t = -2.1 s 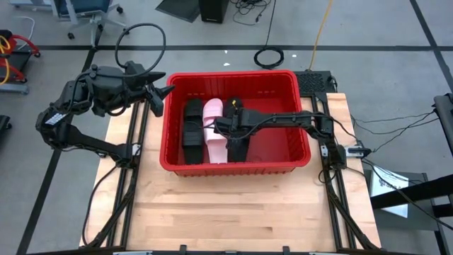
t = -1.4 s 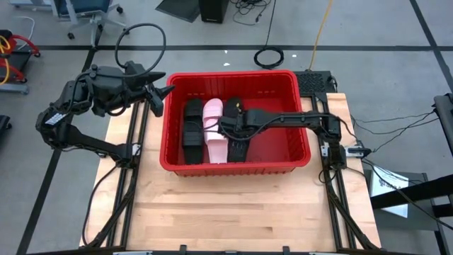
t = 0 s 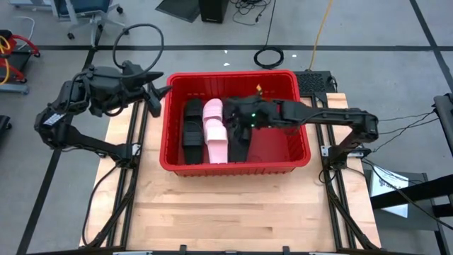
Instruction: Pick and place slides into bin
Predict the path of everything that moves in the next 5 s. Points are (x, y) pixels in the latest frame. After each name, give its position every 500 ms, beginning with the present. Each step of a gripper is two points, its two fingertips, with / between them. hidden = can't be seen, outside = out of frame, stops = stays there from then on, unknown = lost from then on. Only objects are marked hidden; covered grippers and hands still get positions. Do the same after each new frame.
robot's left gripper: (165, 74)/(173, 86) (155, 76)/(160, 89) (147, 78)/(150, 91) (145, 78)/(147, 92) (142, 82)/(141, 97) (113, 72)/(112, 88) (107, 75)/(106, 91) (123, 92)/(122, 105) (133, 104)/(131, 115) (128, 107)/(126, 119) (140, 114)/(136, 127)
robot's right gripper: (224, 125)/(229, 116) (214, 107)/(219, 99) (212, 104)/(217, 97) (217, 117)/(215, 106) (266, 102)/(262, 90) (308, 96)/(302, 83) (342, 96)/(335, 82) (328, 114)/(322, 101) (338, 126)/(328, 115) (348, 133)/(338, 122) (335, 137)/(327, 127)

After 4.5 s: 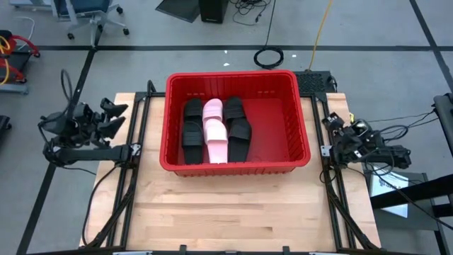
robot's left gripper: (128, 107)/(126, 119) (140, 114)/(136, 127) (148, 130)/(141, 144) (167, 135)/(162, 147) (170, 137)/(165, 148) (172, 138)/(169, 151) stops
robot's right gripper: (348, 133)/(338, 122) (335, 137)/(327, 127) (330, 138)/(321, 129) (312, 143)/(305, 133) (298, 149)/(295, 138) (292, 152)/(290, 141) (298, 149)/(296, 137) stops

